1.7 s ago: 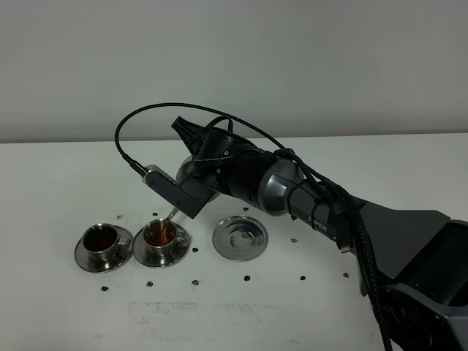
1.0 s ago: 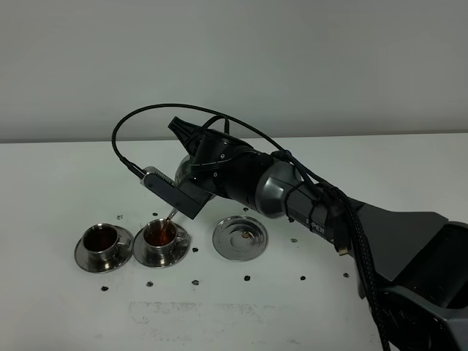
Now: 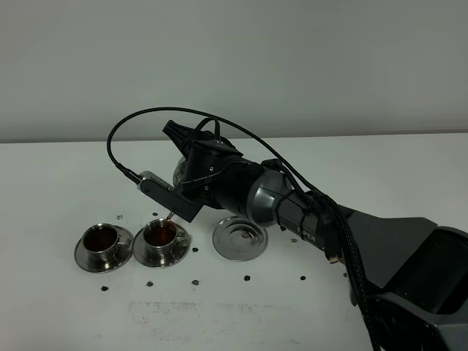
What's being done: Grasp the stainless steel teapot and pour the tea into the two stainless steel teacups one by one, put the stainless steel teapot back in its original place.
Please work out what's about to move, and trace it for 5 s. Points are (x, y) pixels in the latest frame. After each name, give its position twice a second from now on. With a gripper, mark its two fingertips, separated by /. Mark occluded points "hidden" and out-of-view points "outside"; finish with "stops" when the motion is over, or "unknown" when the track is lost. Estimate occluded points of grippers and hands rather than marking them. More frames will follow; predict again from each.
stainless steel teapot: (197, 172) (196, 171) (197, 171) (202, 170) (208, 169) (209, 151) (212, 200) (201, 266) (202, 287) (224, 218) (239, 213)
black robot gripper: (210, 159)/(216, 151) (209, 158)/(216, 151) (211, 159)/(217, 151) (220, 162)/(226, 155) (229, 165)/(235, 158) (236, 155)/(243, 149) (237, 220)/(245, 213) (227, 289)/(236, 282) (230, 309)/(239, 302) (248, 240)/(256, 234) (260, 235)/(268, 229)

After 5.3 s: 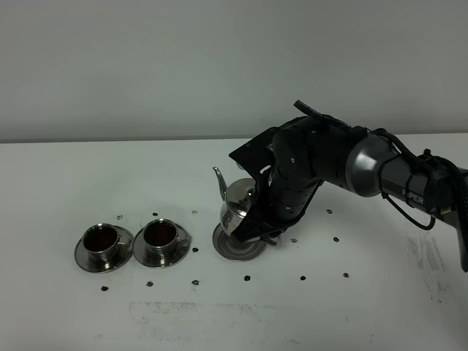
stainless steel teapot: (246, 211) (241, 222) stops
black robot gripper: (267, 233)/(275, 226) (260, 243)/(268, 236) (260, 239)/(271, 231) (260, 235)/(274, 226) (269, 213)/(284, 201) (301, 148)/(310, 132) outside outside outside outside outside

